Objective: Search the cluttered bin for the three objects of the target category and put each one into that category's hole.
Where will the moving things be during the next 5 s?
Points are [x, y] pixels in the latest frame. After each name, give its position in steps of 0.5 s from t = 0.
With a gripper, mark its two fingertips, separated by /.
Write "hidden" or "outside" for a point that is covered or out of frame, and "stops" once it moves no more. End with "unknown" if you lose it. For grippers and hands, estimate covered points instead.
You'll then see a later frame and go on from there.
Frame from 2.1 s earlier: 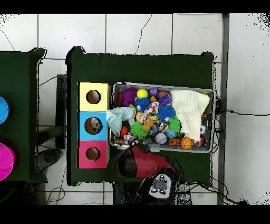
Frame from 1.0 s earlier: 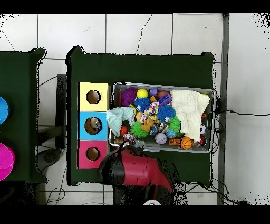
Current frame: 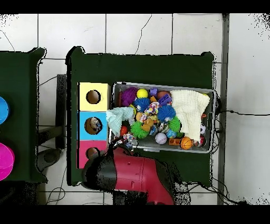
grey-blue plush toy: [132, 143] [124, 134] [113, 129] [101, 131] [93, 135] [90, 137] [91, 137] [91, 135] [92, 131] [92, 126] [95, 123]
gripper: [131, 143]/[134, 146] [122, 132]/[125, 134] [112, 126]/[115, 129] [100, 130]/[103, 132] [92, 135]/[95, 137] [90, 136]/[93, 139] [90, 134]/[93, 137] [91, 132]/[94, 135] [92, 128]/[95, 131] [90, 123]/[95, 127] [94, 119]/[101, 125]

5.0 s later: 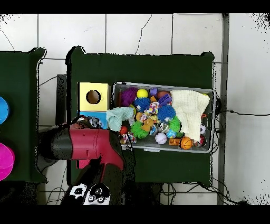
grey-blue plush toy: [95, 123] [96, 123] [94, 123] [95, 124] [96, 124] [117, 125] [126, 126] stops
gripper: [93, 119]/[100, 125] [95, 118]/[102, 124] [94, 122]/[97, 125] [94, 125]/[94, 125] [96, 122]/[96, 122] [97, 118]/[97, 118] [97, 118]/[97, 118] [100, 119]/[100, 119] [111, 112]/[118, 118] [119, 112]/[126, 118] [119, 106]/[126, 111]

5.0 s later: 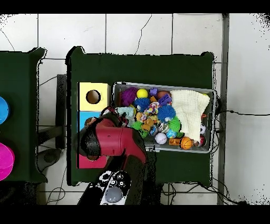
grey-blue plush toy: [126, 126] [126, 126] hidden hidden hidden hidden hidden hidden hidden [125, 129] [123, 132]
gripper: [119, 106]/[126, 111] [116, 105]/[124, 109] [121, 107]/[128, 112] [129, 108]/[136, 113] [129, 107]/[136, 111] [123, 109]/[131, 113] [125, 113]/[132, 117] [127, 118]/[133, 123] [127, 121]/[133, 126] [125, 132]/[127, 134] [123, 132]/[125, 134]

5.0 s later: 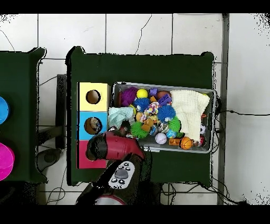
grey-blue plush toy: [123, 132] [119, 137] [118, 131] [113, 123] [103, 121] [96, 121] [92, 123] [93, 125] stops
gripper: [123, 133]/[125, 135] [120, 138]/[122, 141] [120, 129]/[122, 131] [112, 119]/[114, 122] [99, 116]/[102, 119] [93, 115]/[95, 118] [88, 121]/[90, 124] [92, 122]/[94, 125] [92, 121]/[97, 128] stops

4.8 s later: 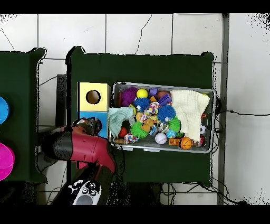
gripper: [93, 121]/[98, 128] [95, 122]/[100, 129] [100, 121]/[105, 128] [102, 120]/[108, 127] [100, 121]/[105, 128] [100, 121]/[105, 128] [106, 124]/[111, 130] [127, 119]/[133, 126] [145, 115]/[151, 122] [156, 110]/[162, 117] [156, 108]/[162, 113]

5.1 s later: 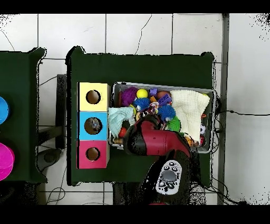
yellow and brown plush toy: hidden hidden hidden [146, 127] [141, 128] hidden [141, 126] [146, 124] [156, 118] [163, 103] [175, 90]
green spiky ball: hidden [139, 130] [139, 130] [138, 130] [134, 132] [131, 134] hidden hidden hidden hidden hidden
multicoloured patterned cloth: [151, 111] [151, 112] [152, 113] [151, 115] [148, 117] [145, 118] [142, 116] [144, 113] [148, 109] [148, 109] hidden
orange plush toy: [141, 117] [141, 117] [141, 117] [140, 118] [135, 120] [132, 119] [132, 118] [133, 116] [136, 117] stops
gripper: [155, 108]/[162, 113] [151, 113]/[158, 117] [152, 116]/[158, 121] [153, 115]/[158, 121] [144, 121]/[147, 128] [138, 123]/[142, 129] [137, 123]/[143, 129] [141, 121]/[147, 126] [152, 116]/[158, 121] [156, 100]/[164, 105] [173, 85]/[181, 90]

